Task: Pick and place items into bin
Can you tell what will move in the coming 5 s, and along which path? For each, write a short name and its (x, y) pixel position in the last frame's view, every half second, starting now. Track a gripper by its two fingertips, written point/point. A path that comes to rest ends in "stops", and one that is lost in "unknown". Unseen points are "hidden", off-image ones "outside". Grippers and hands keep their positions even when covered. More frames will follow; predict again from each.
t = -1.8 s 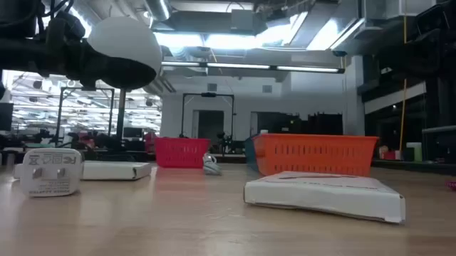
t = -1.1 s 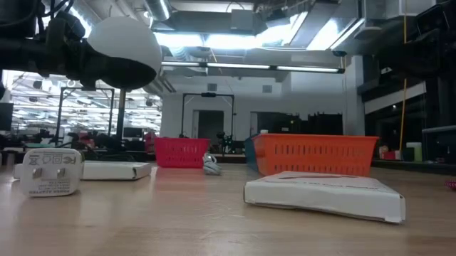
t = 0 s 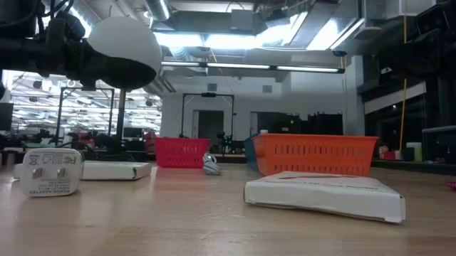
robot's left gripper: (127, 67)/(127, 67) (127, 67)/(127, 67) (127, 67)/(127, 67) (127, 67)/(127, 67) (127, 67)/(127, 67) (127, 68)/(127, 67) (127, 67)/(126, 67) (123, 62)/(123, 62) (126, 64)/(126, 64) (140, 39)/(140, 39) (157, 54)/(157, 54)
robot's right gripper: (378, 53)/(378, 53) (378, 53)/(378, 53) (378, 53)/(378, 53) (378, 53)/(378, 53) (378, 53)/(378, 53) (378, 53)/(378, 53) (372, 56)/(372, 56) (367, 54)/(367, 54) (354, 39)/(354, 39) (330, 33)/(330, 33) (324, 38)/(324, 38)

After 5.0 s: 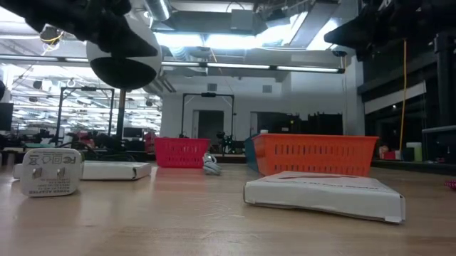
black coiled cable: (93, 154) (93, 154) (93, 154) (93, 154) (93, 154) (93, 154) (93, 154) (93, 154) (93, 146) (100, 112) (118, 95)
robot's left gripper: (157, 54)/(157, 54) (150, 66)/(150, 66) (140, 74)/(140, 74) (136, 85)/(134, 82) (122, 102)/(114, 99) (99, 138)/(87, 141) (96, 152)/(84, 158) (92, 162)/(84, 166) (88, 151)/(85, 152) (108, 118)/(106, 118) (130, 97)/(129, 96)
robot's right gripper: (324, 38)/(324, 38) (311, 35)/(311, 35) (277, 49)/(277, 49) (268, 62)/(268, 62) (268, 67)/(268, 67) (265, 70)/(265, 70) stops

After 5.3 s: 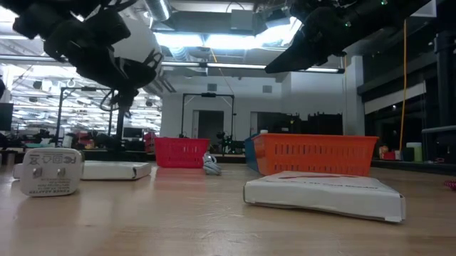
black coiled cable: (128, 85) (142, 75) (147, 76) (162, 80) (174, 89) (178, 111) (179, 118) (180, 118) (181, 148) hidden hidden
robot's left gripper: (136, 92)/(135, 92) (149, 82)/(148, 81) (155, 83)/(154, 82) (174, 79)/(174, 78) (176, 98)/(178, 97) (179, 120)/(181, 119) (179, 125)/(181, 124) (179, 125)/(182, 123) (182, 123)/(188, 120) (182, 116)/(188, 114) (174, 80)/(176, 77)

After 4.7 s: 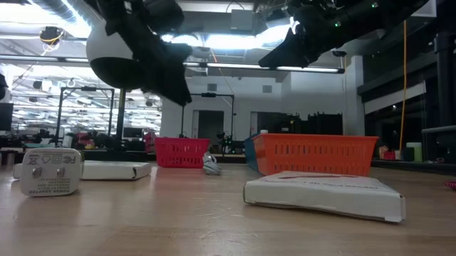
robot's left gripper: (185, 103)/(189, 99) (166, 75)/(166, 74) (155, 79)/(155, 79) (148, 65)/(148, 65) (148, 66)/(148, 66) (134, 70)/(134, 70) (92, 68)/(92, 68) (45, 58)/(32, 52) (27, 76)/outside (18, 100)/outside (6, 133)/outside

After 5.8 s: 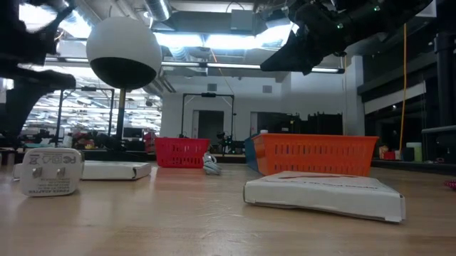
pink charger plug: hidden (1, 164) (3, 154) (47, 109) (118, 48) (148, 44) (169, 45) (180, 55) (214, 62) (239, 76) (259, 93)
robot's left gripper: (8, 142)/outside (3, 163)/outside outside (49, 127)/(14, 129) (131, 58)/(114, 51) (162, 56)/(151, 49) (180, 54)/(177, 48) (186, 57)/(182, 50) (223, 72)/(222, 68) (258, 81)/(256, 75) (284, 110)/(284, 106)
robot's right gripper: (261, 67)/(261, 67) (261, 67)/(261, 67) (261, 67)/(261, 67) (261, 67)/(261, 67) (261, 67)/(261, 67) (261, 64)/(261, 64) (261, 64)/(261, 64) (261, 64)/(261, 64) (261, 62)/(261, 62) (269, 55)/(269, 55) (269, 55)/(269, 55)

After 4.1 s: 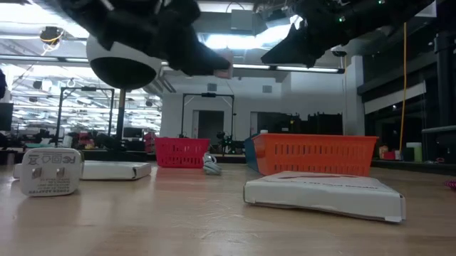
pink charger plug: (222, 63) (243, 80) (264, 96) (280, 109) hidden hidden hidden hidden hidden hidden hidden
robot's left gripper: (230, 71)/(229, 66) (266, 86)/(265, 80) (284, 110)/(284, 106) (283, 118)/(284, 114) (282, 119)/(284, 114) (281, 92)/(280, 88) (235, 70)/(234, 69) (203, 67)/(203, 66) stops
robot's right gripper: (263, 59)/(263, 59) (269, 55)/(269, 55) (269, 56)/(269, 56) (269, 56)/(269, 56) (269, 56)/(269, 56) (269, 57)/(269, 57) (271, 54)/(271, 54) (295, 59)/(295, 59) (363, 78)/(363, 78) outside outside

